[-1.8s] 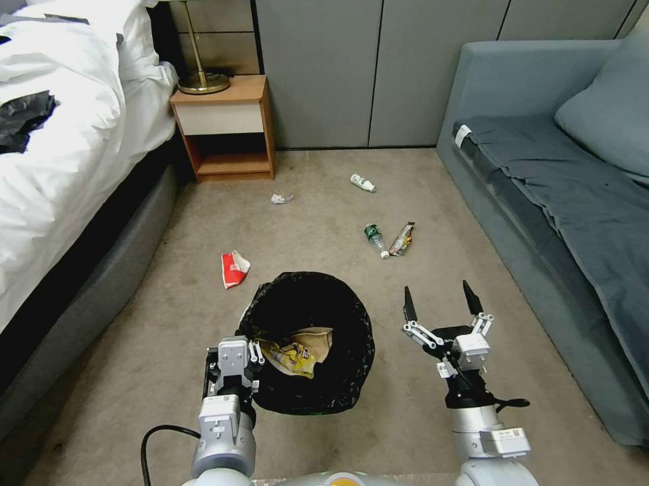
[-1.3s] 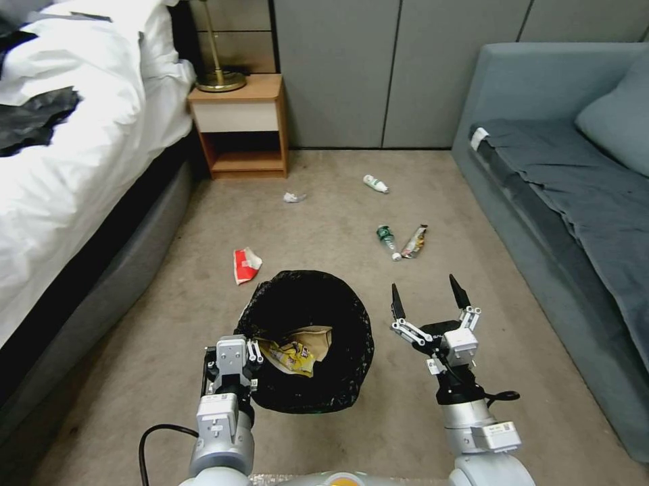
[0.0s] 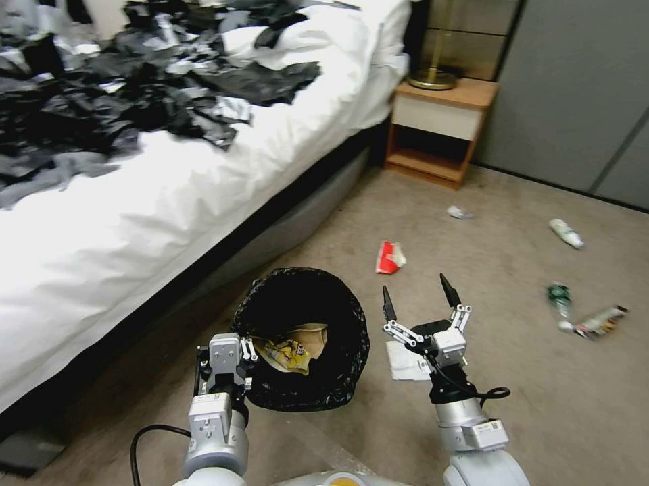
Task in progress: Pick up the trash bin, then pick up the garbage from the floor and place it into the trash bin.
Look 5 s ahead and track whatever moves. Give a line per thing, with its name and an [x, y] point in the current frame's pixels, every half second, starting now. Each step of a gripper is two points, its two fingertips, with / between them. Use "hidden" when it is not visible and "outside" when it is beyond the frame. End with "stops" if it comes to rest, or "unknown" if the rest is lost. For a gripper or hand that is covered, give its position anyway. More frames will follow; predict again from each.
trash bin with black liner: [301, 339] [301, 340] [302, 341] [302, 343] [303, 345] [303, 345] [303, 344] [306, 344] [308, 346] [311, 348] [314, 351]
white paper tissue: [409, 360] [424, 367] [434, 371] [434, 371] [434, 371] [435, 369] [433, 368] [434, 364] [405, 353] [368, 341] [332, 329]
clear plastic bottle with green label: [561, 305] [587, 322] [603, 332] [603, 332] [603, 332] [606, 335] [608, 336] [604, 333] stops
gold and brown snack wrapper: [600, 322] [627, 343] [643, 355] [643, 355] [643, 355] [645, 358] [647, 359] [644, 356] stops
robot's left gripper: [239, 318]/[240, 318] [240, 319]/[241, 319] [242, 320]/[243, 320] [242, 321]/[243, 321] [243, 323]/[245, 322] [244, 322]/[245, 322] [244, 321]/[245, 321] [246, 321]/[247, 321] [248, 323]/[249, 323] [253, 327]/[254, 327] [256, 327]/[257, 327]
robot's right gripper: [440, 277]/[385, 289] [441, 271]/[386, 284] [470, 298]/[425, 299] [451, 347]/[415, 346] [446, 358]/[412, 359] [449, 369]/[419, 368] [440, 370]/[420, 370] [435, 362]/[430, 362] [422, 327]/[422, 327] [352, 281]/[351, 282] [321, 325]/[321, 325]

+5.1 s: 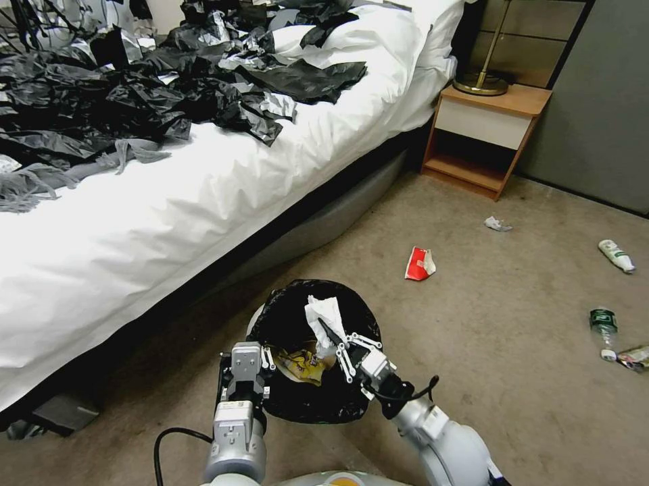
white paper tissue: [324, 326] [319, 327] [310, 327] [305, 322] [304, 319] [303, 317] [303, 319] [304, 320] [304, 320] [305, 317] [306, 315]
clear plastic bottle with green label: [603, 332] [603, 332] [603, 332] [603, 332] [603, 332] [597, 328] [566, 309] [499, 274] [428, 250] [409, 246] [389, 242]
gold and brown snack wrapper: [643, 355] [643, 355] [643, 355] [643, 355] [643, 355] [637, 350] [605, 326] [531, 283] [456, 253] [436, 248] [415, 242]
robot's right gripper: [322, 321]/[321, 321] [324, 314]/[307, 331] [335, 311]/[299, 347] [340, 308]/[301, 346] [461, 273]/[398, 282] [475, 292]/[415, 298] [483, 291]/[423, 294] [477, 292]/[418, 295] [472, 292]/[413, 296] stops

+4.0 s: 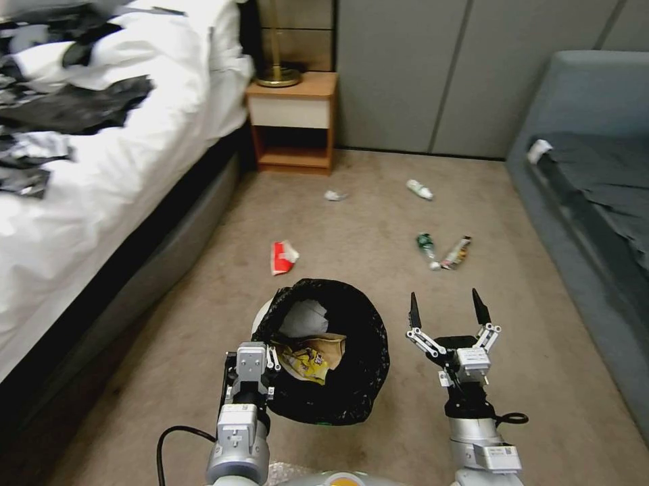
clear plastic bottle with green label: [428, 250] [409, 246] [389, 242] [392, 259] [401, 299] [404, 320] [408, 341] stops
gold and brown snack wrapper: [456, 253] [436, 248] [415, 242] [420, 260] [432, 299] [437, 319] [442, 340] stops
robot's right gripper: [472, 292]/[413, 296] [471, 289]/[412, 295] [470, 290]/[411, 295] [470, 291]/[411, 297] [469, 292]/[411, 298] [468, 288]/[409, 294] [463, 282]/[408, 290] [427, 304]/[387, 312] [424, 326]/[390, 334] [423, 334]/[392, 341] [414, 339]/[397, 343]

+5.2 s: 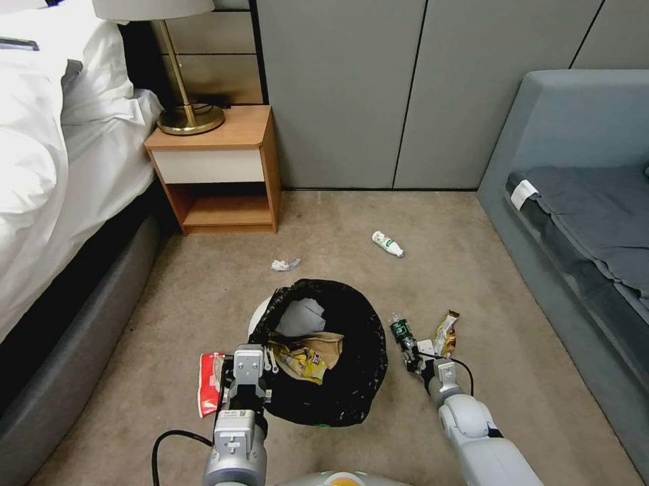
clear plastic bottle with green label: [407, 341] [410, 319] [343, 257] [303, 339] [312, 328] [306, 352] [303, 359] stops
robot's right gripper: [412, 340]/[402, 342] [412, 317]/[407, 318] [345, 272]/[338, 278] [316, 346]/[310, 353] [327, 332]/[315, 346] [338, 319]/[306, 360] [385, 273]/[331, 315] [494, 263]/[426, 274] [498, 274]/[442, 275] [479, 310]/[440, 303] [471, 329]/[436, 323]

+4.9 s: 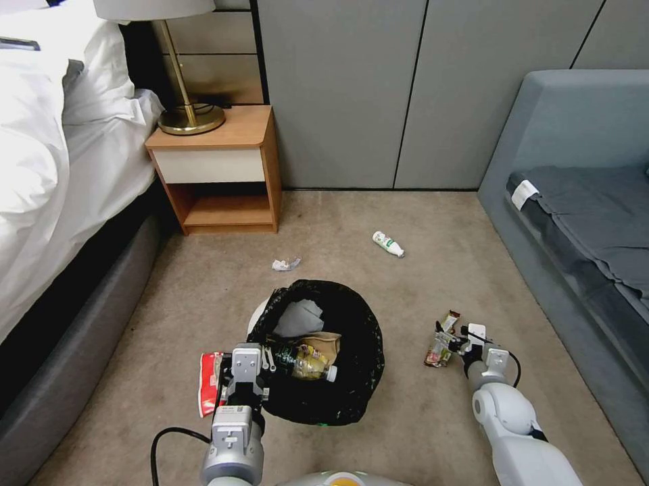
gold and brown snack wrapper: [442, 340] [442, 340] [443, 340] [446, 335] [431, 296] [366, 333] [339, 349] [326, 336] [316, 333] [313, 330] [312, 328]
robot's right gripper: [474, 329]/[438, 323] [464, 338]/[431, 332] [452, 342]/[435, 339] [443, 334]/[443, 334] [431, 280]/[431, 280] [342, 326]/[342, 326] [338, 357]/[336, 360] [345, 319]/[325, 344] [387, 280]/[341, 315] [457, 291]/[397, 309] [473, 295]/[415, 303]

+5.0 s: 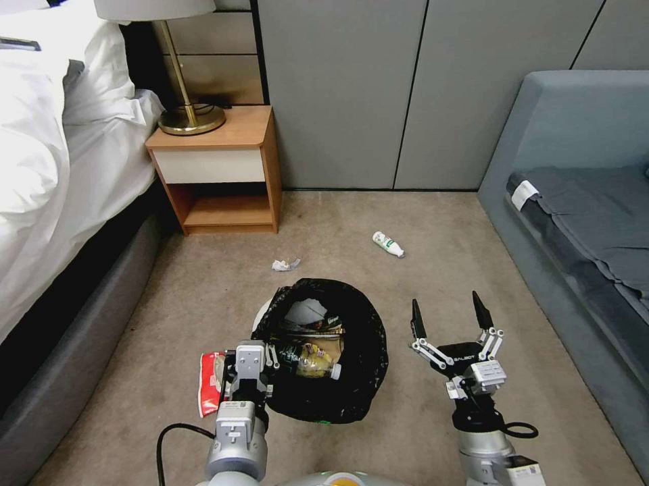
trash bin with black liner: [319, 350] [320, 350] [320, 350] [320, 350] [320, 350] [316, 351] [314, 353] [313, 359] [311, 362] stops
white paper tissue: [305, 316] [305, 315] [305, 315] [305, 315] [305, 315] [301, 316] [299, 318] [297, 325] stops
clear plastic bottle with green label: [304, 359] [304, 359] [304, 359] [305, 359] [305, 359] [301, 359] [299, 362] [297, 368] stops
gold and brown snack wrapper: [312, 328] [312, 328] [312, 328] [312, 328] [312, 328] [308, 329] [306, 332] [304, 338] stops
robot's left gripper: [263, 323]/[264, 323] [263, 322]/[264, 322] [263, 323]/[264, 323] [263, 323]/[265, 323] [263, 323]/[264, 323] [259, 324]/[260, 324] [257, 327]/[258, 327] [256, 332]/[257, 332] [255, 334]/[256, 334] stops
robot's right gripper: [473, 295]/[415, 303] [473, 294]/[416, 301] [472, 291]/[416, 298] [463, 290]/[407, 301] [465, 264]/[409, 278] [437, 220]/[395, 233] [410, 277]/[383, 297] [411, 289]/[386, 306] [411, 285]/[386, 299] [417, 295]/[391, 307] [411, 300]/[388, 311]

